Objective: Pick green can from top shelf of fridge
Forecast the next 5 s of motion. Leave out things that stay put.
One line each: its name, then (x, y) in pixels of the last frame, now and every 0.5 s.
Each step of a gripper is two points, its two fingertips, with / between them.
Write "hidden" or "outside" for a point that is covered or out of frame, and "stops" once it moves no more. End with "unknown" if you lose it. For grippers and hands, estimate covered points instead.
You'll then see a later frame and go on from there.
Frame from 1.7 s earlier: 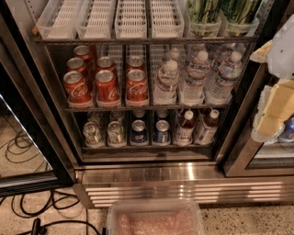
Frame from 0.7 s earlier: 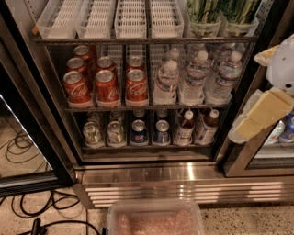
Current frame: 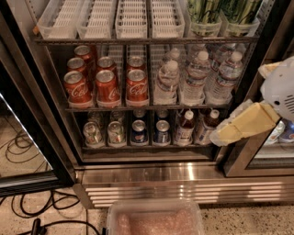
robot gripper: (213, 139)/(260, 69) (208, 137)/(257, 69) (197, 128)/(250, 64) (184, 115)/(241, 57) (173, 97)/(229, 48) (164, 78)/(215, 40) (166, 57)/(211, 28) (173, 41)/(212, 16) (179, 32)/(215, 11) (181, 28)/(219, 8) (184, 24)/(223, 5)

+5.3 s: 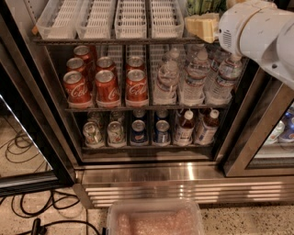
green can: (204, 13) (204, 13) (204, 13) (204, 13) (204, 13) (203, 13) (203, 12) (202, 12) (202, 11) (203, 9) (203, 7)
robot gripper: (186, 22)/(226, 3) (183, 18)/(224, 2) (182, 16)/(222, 1) (186, 13)/(219, 3) (187, 12)/(216, 3) (187, 12)/(216, 3) (187, 12)/(215, 4) (187, 11)/(215, 3) (187, 10)/(215, 3) (188, 8)/(217, 2) (188, 6)/(217, 1)

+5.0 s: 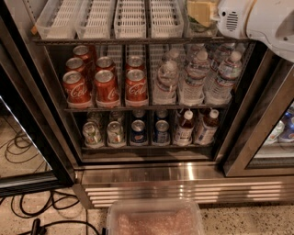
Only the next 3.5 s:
green can: (203, 7) (202, 5) (202, 3) (202, 1) (203, 3) (203, 7) (203, 11) (190, 29)
robot gripper: (188, 6)/(217, 1) (187, 4)/(217, 0) (186, 3)/(216, 0) (186, 1)/(217, 0) (187, 2)/(218, 0) (187, 4)/(220, 0) (188, 6)/(221, 0) (173, 28)/(208, 11)

